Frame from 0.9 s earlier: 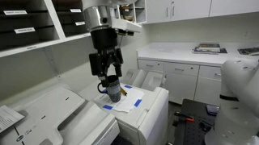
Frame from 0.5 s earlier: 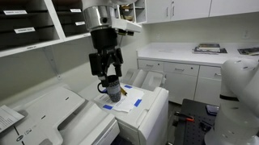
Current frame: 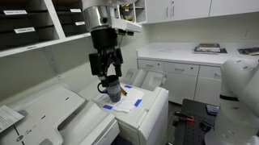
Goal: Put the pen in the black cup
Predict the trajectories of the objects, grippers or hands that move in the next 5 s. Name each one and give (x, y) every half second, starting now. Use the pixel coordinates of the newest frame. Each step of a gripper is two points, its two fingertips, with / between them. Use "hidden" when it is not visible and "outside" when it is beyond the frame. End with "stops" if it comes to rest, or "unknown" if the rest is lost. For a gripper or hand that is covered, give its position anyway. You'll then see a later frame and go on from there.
gripper: (118, 77)/(106, 86) (118, 69)/(106, 76) (117, 62)/(105, 67) (115, 61)/(102, 65) (115, 64)/(103, 68) (124, 68)/(112, 72) (125, 78)/(114, 82) (127, 81)/(116, 85) (126, 83)/(116, 87) (122, 86)/(118, 88) (120, 86)/(118, 87)

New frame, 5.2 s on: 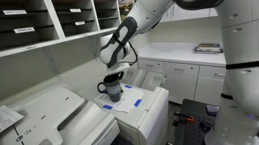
yellow pen: (115, 85) (115, 78) (116, 70) (116, 69) (111, 65) (106, 63) (101, 64) (100, 68) (102, 71) (108, 83) (110, 87)
gripper: (118, 84)/(116, 85) (115, 77)/(113, 78) (114, 68)/(112, 69) (114, 67)/(113, 69) (108, 64)/(107, 65) (102, 60)/(102, 60) (99, 63)/(100, 63) (97, 67)/(98, 67) (98, 70)/(99, 70) (99, 67)/(102, 68) (106, 57)/(108, 57)

